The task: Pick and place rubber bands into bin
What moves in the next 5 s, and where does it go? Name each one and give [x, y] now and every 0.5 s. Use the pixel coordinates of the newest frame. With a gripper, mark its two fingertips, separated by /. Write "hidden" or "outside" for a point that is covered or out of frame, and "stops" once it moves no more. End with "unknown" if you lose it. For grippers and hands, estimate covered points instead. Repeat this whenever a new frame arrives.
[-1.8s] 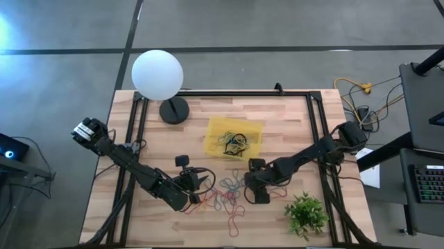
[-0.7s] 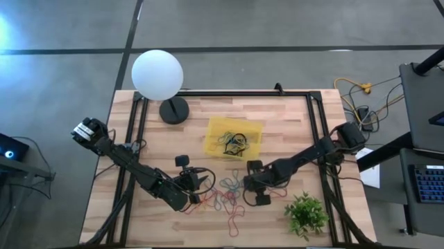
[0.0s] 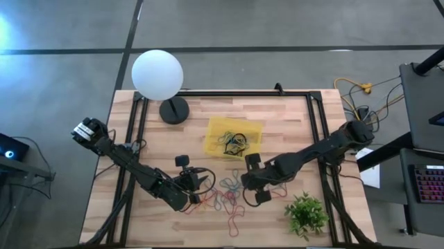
robot's left gripper: [206, 170]/[208, 174] [206, 170]/[208, 174] [206, 170]/[208, 174] [206, 170]/[208, 174] [199, 185]/[200, 190] [184, 187]/[184, 191] [180, 186]/[181, 189] [180, 185]/[181, 188] [181, 188]/[182, 191] [180, 189]/[182, 195] [178, 190]/[178, 191]
robot's right gripper: [247, 180]/[247, 180] [240, 157]/[240, 157] [240, 136]/[240, 136] [239, 139]/[239, 136] [242, 169]/[240, 162] [250, 197]/[247, 191] [254, 211]/[251, 207] [260, 210]/[258, 207] [261, 206]/[259, 203] stops

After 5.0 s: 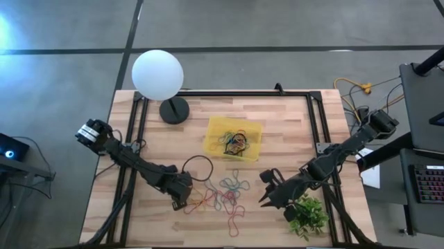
yellow rubber band: [192, 199] [193, 197] [197, 187] [216, 167] [221, 140] [226, 140] [231, 139] stops
robot's left gripper: [178, 190]/[178, 191] [186, 186]/[186, 186] [198, 174]/[198, 174] [217, 156]/[217, 156] [221, 129]/[221, 129] [230, 125]/[230, 125] [232, 123]/[233, 127] [214, 156]/[215, 160] [203, 191]/[202, 195] [193, 201]/[193, 206] [195, 201]/[195, 205]
robot's right gripper: [261, 206]/[259, 203] [261, 206]/[259, 203] [260, 205]/[259, 202] [260, 203]/[258, 201] [259, 200]/[258, 198] [259, 200]/[258, 197] [260, 199]/[259, 197] [260, 196]/[259, 194] [257, 193]/[256, 190] [250, 188]/[249, 186] [249, 189]/[248, 187]

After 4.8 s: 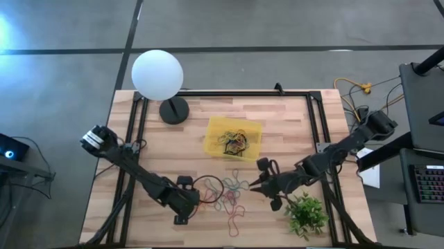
orange-yellow rubber band: hidden hidden hidden hidden hidden [199, 203] [205, 180] [214, 156] [225, 138] [230, 137] [231, 138]
robot's left gripper: [194, 202]/[193, 206] [196, 200]/[196, 204] [196, 200]/[195, 205] [196, 202]/[196, 203] [197, 203]/[197, 203] [200, 197]/[200, 197] [205, 172]/[205, 172] [215, 140]/[215, 140] [222, 125]/[222, 125] stops

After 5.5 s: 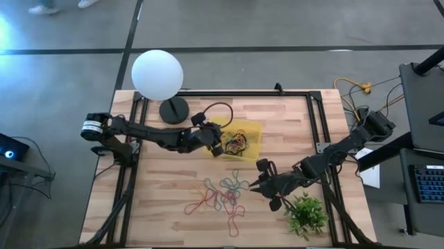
robot's left gripper: [220, 125]/[223, 130] [222, 129]/[224, 134] [216, 167]/[217, 173] [203, 183]/[205, 189] stops
robot's right gripper: [250, 189]/[249, 187] [250, 189]/[250, 186] [260, 179]/[259, 177] [267, 175]/[267, 170] [269, 175]/[270, 169] [271, 180]/[272, 174] [275, 183]/[276, 178] [276, 182]/[276, 180] [275, 180]/[275, 180] [271, 177]/[271, 177] [264, 179]/[264, 179]

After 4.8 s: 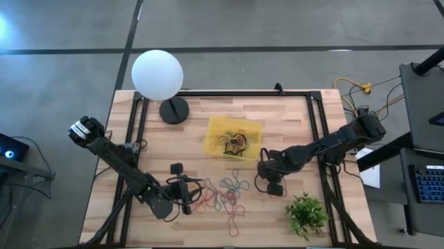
blue-gray rubber band: hidden hidden [240, 165] [240, 160] [239, 152] [238, 145] stops
robot's right gripper: [268, 178]/[268, 178] [257, 179]/[257, 179] [244, 170]/[244, 170] [241, 143]/[241, 143] [244, 133]/[244, 133] [243, 138]/[244, 138] [243, 148]/[243, 142] [257, 174]/[256, 168] [268, 192]/[267, 186] [274, 196]/[274, 188] [275, 199]/[274, 189]

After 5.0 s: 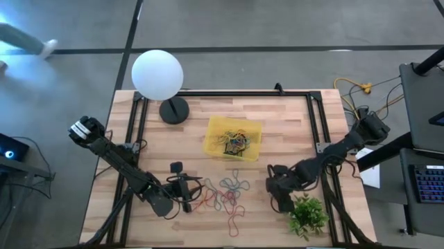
robot's right gripper: [275, 199]/[274, 189] [275, 202]/[273, 192] [273, 199]/[272, 189] [272, 196]/[271, 187] [271, 188]/[271, 179] [273, 175]/[275, 166] [274, 181]/[274, 171] [280, 192]/[279, 183] [277, 194]/[277, 187] [272, 195]/[272, 195] [257, 192]/[257, 192]

